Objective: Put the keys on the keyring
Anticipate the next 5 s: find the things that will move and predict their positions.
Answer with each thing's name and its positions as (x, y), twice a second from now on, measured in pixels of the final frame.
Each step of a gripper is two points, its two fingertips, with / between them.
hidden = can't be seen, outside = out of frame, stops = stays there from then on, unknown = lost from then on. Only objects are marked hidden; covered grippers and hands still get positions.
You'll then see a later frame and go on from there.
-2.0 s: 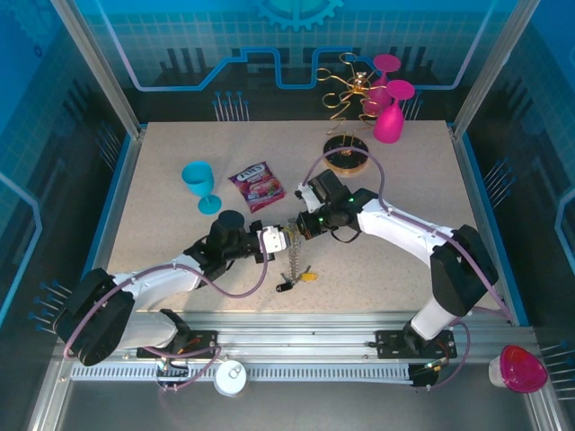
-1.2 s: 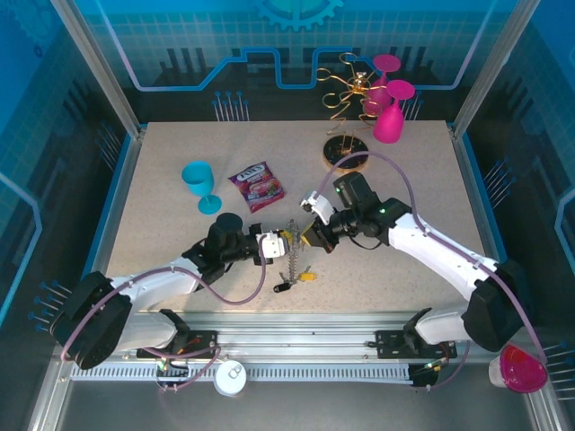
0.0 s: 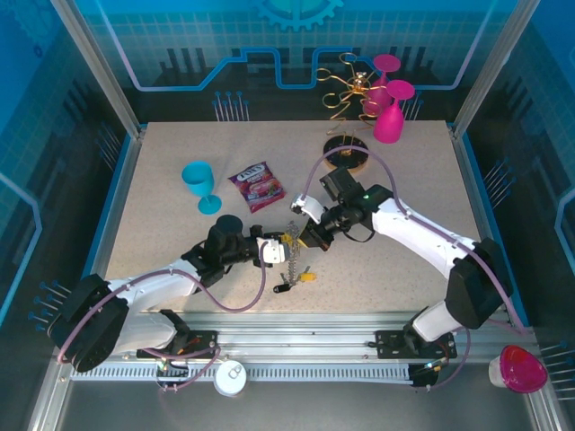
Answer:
robot's right gripper: (300, 241)/(300, 240) (299, 237)/(300, 237) (308, 227)/(308, 226) (301, 238)/(301, 238) (303, 238)/(303, 237) (301, 238)/(301, 237) (300, 241)/(300, 241) (299, 247)/(299, 246) (313, 256)/(313, 256) (315, 254)/(315, 253) (319, 263)/(322, 262)

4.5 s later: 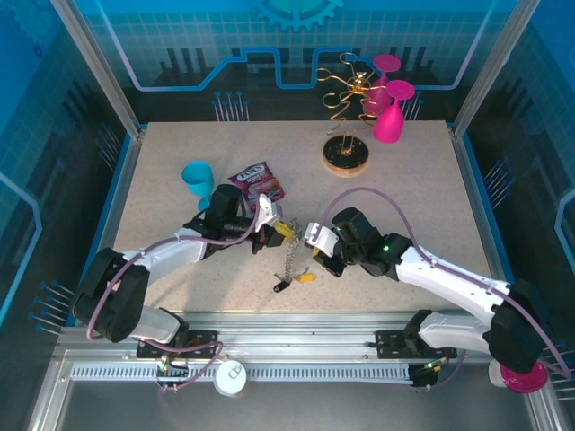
key with yellow tag: (306, 277) (305, 277) (303, 278) (302, 278) (302, 280) (293, 281) (294, 281) (299, 277) stops
robot's right gripper: (315, 254)/(315, 253) (319, 263)/(322, 262) (323, 261)/(329, 259) (318, 250)/(324, 245) (304, 248)/(309, 238) (297, 249)/(301, 237) (296, 256)/(300, 243) (298, 242)/(299, 238) (306, 242)/(306, 241) (303, 245)/(303, 244) (309, 242)/(312, 232)

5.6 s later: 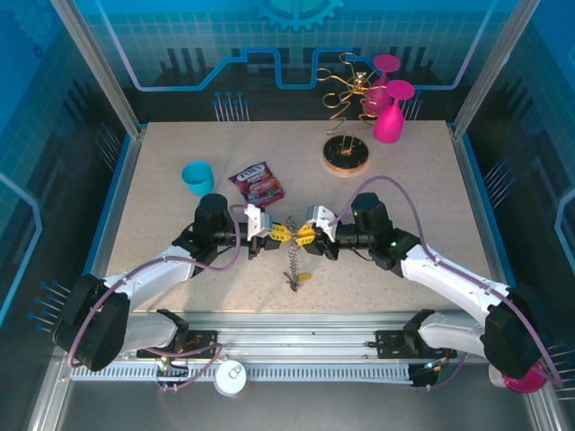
metal keyring holder with many rings: (292, 249) (291, 246) (290, 246) (291, 246) (291, 245) (291, 244) (289, 244) (291, 242) (294, 241) (290, 237) (295, 235)
key with black tag: (292, 285) (291, 281) (286, 283) (286, 283) (289, 282) (294, 282) (285, 278) (290, 277) (295, 271) (274, 268) (304, 271)
key with yellow tag: (304, 277) (300, 277) (297, 277) (297, 276) (297, 276) (301, 273) (293, 272) (297, 270) (297, 268) (273, 263) (305, 271)
robot's left gripper: (291, 236)/(291, 236) (291, 233)/(291, 236) (292, 236)/(292, 237) (292, 234)/(292, 234) (293, 234)/(293, 234) (291, 228)/(291, 233) (291, 233)/(291, 233) (293, 229)/(293, 229) (294, 227)/(294, 227) (295, 225)/(295, 225) (296, 223)/(296, 223)
robot's right gripper: (298, 241)/(299, 235) (296, 236)/(296, 235) (296, 237)/(296, 236) (297, 238)/(297, 231) (297, 233)/(297, 231) (297, 233)/(297, 232) (295, 234)/(295, 229) (301, 241)/(303, 230) (301, 230)/(302, 228) (301, 231)/(301, 230) (307, 226)/(309, 220)

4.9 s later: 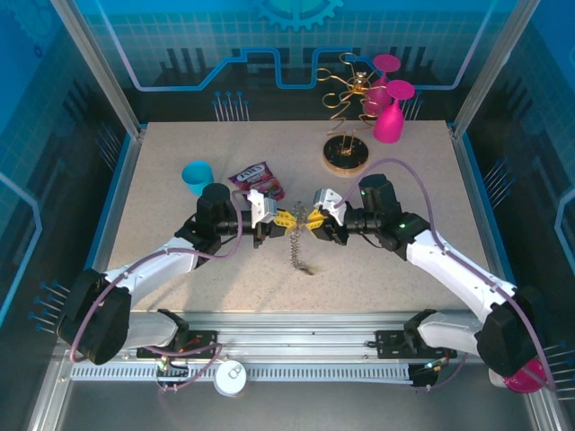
key with black tag: (306, 270) (289, 272) (269, 274) (276, 274) (283, 275) (290, 276) (287, 271) (296, 269) (288, 273) (284, 268) (289, 269)
key with yellow tag: (308, 271) (281, 272) (267, 272) (274, 272) (282, 271) (289, 271) (294, 265) (305, 263) (289, 271) (292, 268) (295, 263)
robot's right gripper: (307, 227)/(309, 220) (302, 226)/(303, 219) (300, 224)/(300, 223) (299, 227)/(299, 226) (302, 237)/(303, 225) (302, 231)/(304, 225) (304, 226)/(304, 225) (302, 226)/(304, 218) (301, 221)/(301, 220) (299, 224)/(299, 223) (304, 232)/(306, 221)

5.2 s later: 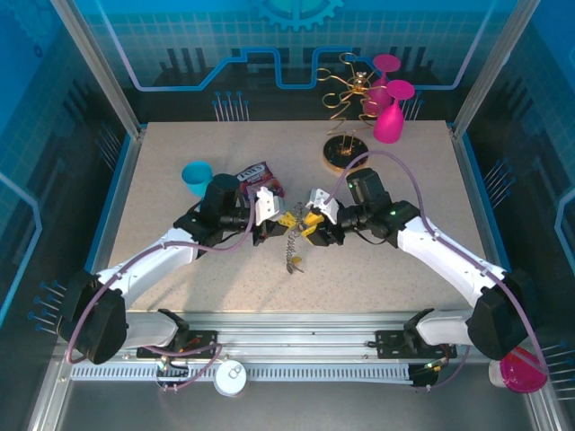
key with yellow tag: (296, 260) (291, 269) (286, 266) (298, 268) (289, 268) (280, 268) (292, 268) stops
robot's right gripper: (303, 234)/(306, 224) (302, 229)/(304, 221) (303, 226)/(303, 225) (303, 226)/(305, 219) (299, 223)/(300, 217) (306, 230)/(309, 220) (302, 229)/(304, 222) (300, 229)/(302, 219) (304, 229)/(305, 220) (300, 223)/(300, 222) (299, 221)/(299, 220)

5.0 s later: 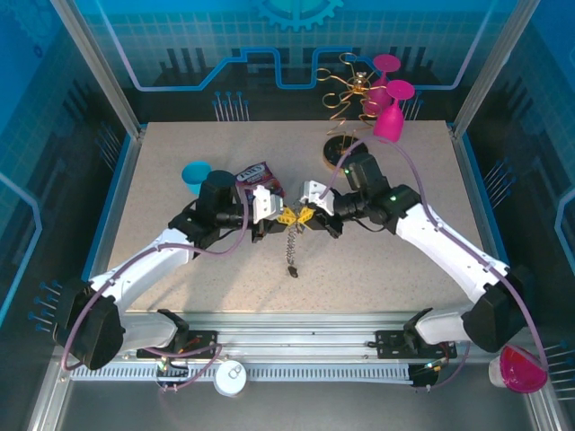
key with black tag: (293, 271) (291, 270) (292, 269) (294, 268) (283, 267) (270, 262) (280, 265) (291, 268) stops
key with yellow tag: (292, 268) (295, 271) (297, 271) (294, 265) (281, 261) (263, 253) (276, 259) (288, 264) (292, 268) (286, 272) (290, 268)
robot's right gripper: (300, 221)/(300, 220) (299, 227)/(299, 223) (306, 236)/(308, 226) (304, 225)/(305, 222) (300, 225)/(300, 224) (303, 226)/(304, 219) (303, 222)/(304, 214) (302, 218)/(302, 217) (298, 226)/(298, 225) (308, 233)/(309, 222) (301, 233)/(302, 222)

